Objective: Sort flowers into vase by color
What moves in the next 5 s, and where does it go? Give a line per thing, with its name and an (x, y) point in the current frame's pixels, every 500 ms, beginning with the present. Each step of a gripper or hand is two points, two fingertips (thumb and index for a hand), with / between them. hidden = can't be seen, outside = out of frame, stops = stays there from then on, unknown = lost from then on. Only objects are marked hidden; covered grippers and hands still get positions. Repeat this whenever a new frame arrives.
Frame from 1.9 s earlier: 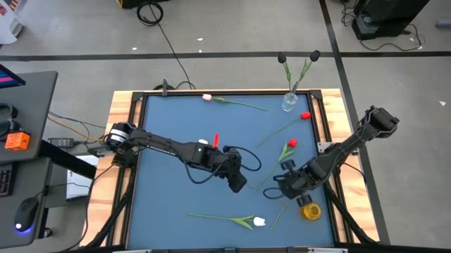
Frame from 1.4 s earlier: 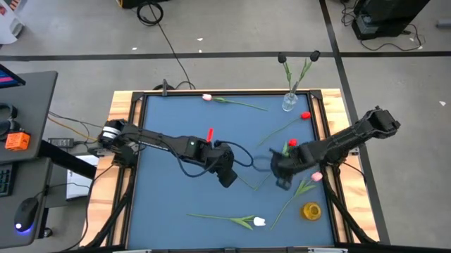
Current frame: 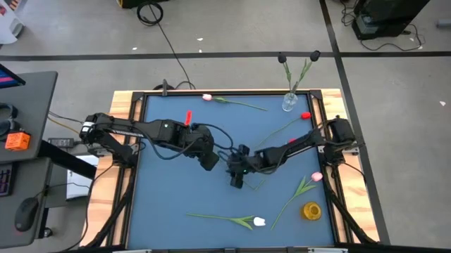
white tulip: (227, 164) (225, 160) (225, 138) (237, 117) (246, 122) (248, 126) (249, 130) (251, 132) (265, 114) (287, 89) (296, 77)
robot's left gripper: (204, 149)/(210, 154) (202, 148)/(208, 153) (202, 149)/(208, 154) (220, 138)/(225, 145) (245, 122)/(249, 130) (251, 124)/(251, 125) (246, 136)/(246, 136) (250, 135)/(250, 135) (236, 123)/(240, 129) (234, 113)/(237, 122) (227, 91)/(229, 98)
robot's right gripper: (227, 172)/(229, 163) (228, 168)/(230, 165) (232, 148)/(232, 147) (242, 128)/(242, 128) (250, 134)/(250, 133) (251, 136)/(251, 136) (257, 135)/(257, 127) (247, 134)/(248, 128) (258, 113)/(258, 113) (289, 81)/(289, 80) (301, 67)/(302, 67)

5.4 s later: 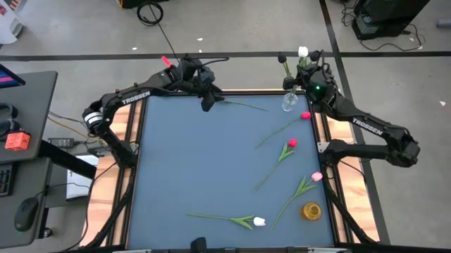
white tulip: (297, 72) (303, 69) (300, 72) (296, 79) (293, 82) stops
pink tulip: (233, 103) (233, 103) (233, 103) (233, 103) (233, 103) (233, 103) (233, 103) (233, 103) (244, 110) (264, 121) (277, 130)
human hand: outside outside outside outside outside (214, 243)/(197, 233) (206, 225)/(186, 221) (209, 221)/(188, 214) outside outside outside
robot's left gripper: (222, 92)/(224, 99) (218, 85)/(220, 92) (216, 79)/(218, 86) (215, 76)/(218, 83) (221, 87)/(224, 93) (233, 91)/(234, 96) (230, 97)/(229, 103) (228, 101)/(228, 103) (236, 98)/(235, 98) (265, 115)/(264, 115) (273, 123)/(273, 123)
robot's right gripper: (298, 65)/(299, 65) (306, 62)/(306, 62) (304, 65)/(304, 65) (293, 82)/(299, 82) (289, 95)/(297, 96) (284, 97)/(291, 98) (283, 103)/(290, 103) (282, 105)/(288, 105) (280, 108)/(286, 108) (276, 117)/(280, 115) (276, 133)/(278, 131)

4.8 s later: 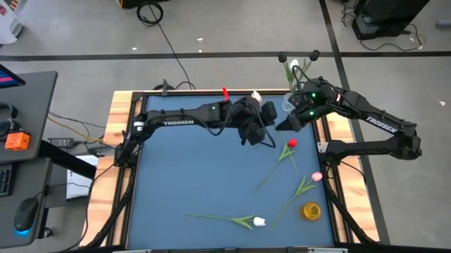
pink tulip: (276, 128) (280, 134) (279, 134) (292, 93) (302, 72) (304, 75) (300, 78) (296, 82) (292, 85) (288, 85) (288, 85)
robot's left gripper: (273, 122)/(272, 122) (276, 125)/(276, 126) (277, 125)/(276, 126) (256, 97)/(255, 106) (252, 90)/(252, 96) (253, 114)/(253, 118) (251, 117)/(251, 120) (246, 117)/(246, 121) (244, 114)/(244, 117) (247, 135)/(248, 139) (248, 137)/(250, 141)
robot's right gripper: (276, 130)/(278, 128) (276, 131)/(277, 129) (277, 129)/(277, 129) (291, 94)/(291, 94) (301, 78)/(302, 78) (307, 75)/(307, 75) (303, 69)/(303, 69) (299, 74)/(302, 74) (293, 85)/(300, 85) (293, 111)/(299, 112) (287, 133)/(294, 134)

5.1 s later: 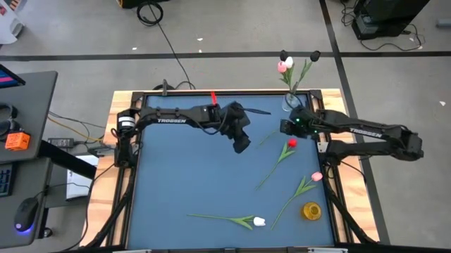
pink tulip: (288, 85) (288, 85) (288, 85) (288, 85) (288, 85) (288, 83) (288, 76) (288, 81) (286, 109) (264, 128) (254, 138)
robot's left gripper: (248, 138)/(250, 142) (240, 139)/(242, 143) (249, 119)/(251, 124) (251, 95)/(253, 99) (247, 89)/(248, 94) (245, 88)/(247, 93) (245, 88)/(247, 93) (253, 96)/(254, 100) (268, 126)/(269, 132) (246, 139)/(248, 146) (231, 170)/(232, 178)
robot's right gripper: (285, 132)/(292, 134) (281, 130)/(287, 133) (279, 110)/(285, 109) (282, 84)/(289, 79) (280, 75)/(286, 72) (281, 73)/(283, 72) (285, 63)/(285, 63) (291, 72)/(291, 72) (285, 104)/(285, 104) (267, 114)/(267, 114) (260, 118)/(262, 118)

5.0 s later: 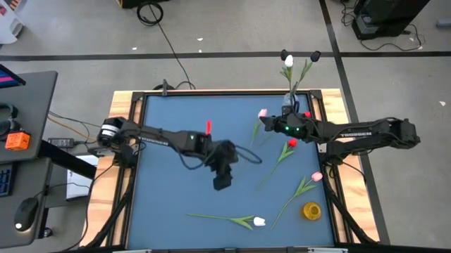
white tulip: (230, 220) (230, 220) (229, 221) (228, 220) (234, 205) (242, 186) (252, 134) (258, 94) (258, 96) (260, 100) (278, 95)
robot's left gripper: (231, 170)/(232, 178) (228, 206)/(227, 213) (225, 212)/(224, 218) (227, 217)/(226, 224) (223, 216)/(222, 222) (233, 197)/(233, 197) (252, 132)/(252, 132) (253, 102)/(253, 102) (257, 110)/(257, 110) (257, 111)/(257, 111) (250, 111)/(252, 115)
robot's right gripper: (260, 118)/(262, 118) (262, 116)/(266, 115) (262, 119)/(265, 118) (261, 122)/(264, 120) (261, 124)/(264, 123) (268, 120)/(268, 117) (281, 114)/(281, 110) (285, 102)/(287, 98) (265, 106)/(267, 101) (256, 100)/(256, 98) (273, 94)/(274, 94)

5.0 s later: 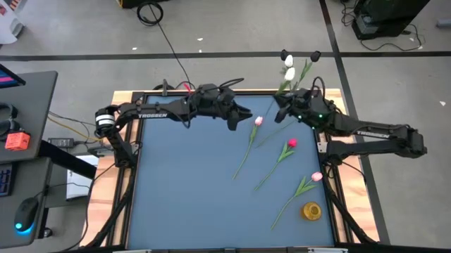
white tulip: (278, 95) (302, 82) (306, 72) (300, 77) (295, 89) (296, 91) stops
red tulip: (285, 128) (285, 128) (285, 128) (285, 128) (285, 128) (285, 128) (285, 128) (282, 127) (282, 127) (283, 137) (290, 126)
robot's left gripper: (250, 111)/(252, 115) (246, 105)/(249, 110) (242, 104)/(244, 109) (239, 106)/(242, 112) (246, 115)/(248, 121) (267, 125)/(269, 131) (267, 134)/(268, 141) (266, 134)/(267, 138) (267, 137)/(268, 141) (261, 139)/(262, 139) (264, 130)/(264, 130)
robot's right gripper: (273, 94)/(274, 94) (301, 78)/(302, 77) (305, 69)/(306, 69) (297, 75)/(300, 75) (291, 93)/(299, 94) (298, 99)/(306, 101) (302, 100)/(309, 102) (305, 100)/(311, 102) (306, 101)/(312, 103) (304, 110)/(309, 110) (303, 117)/(305, 117)

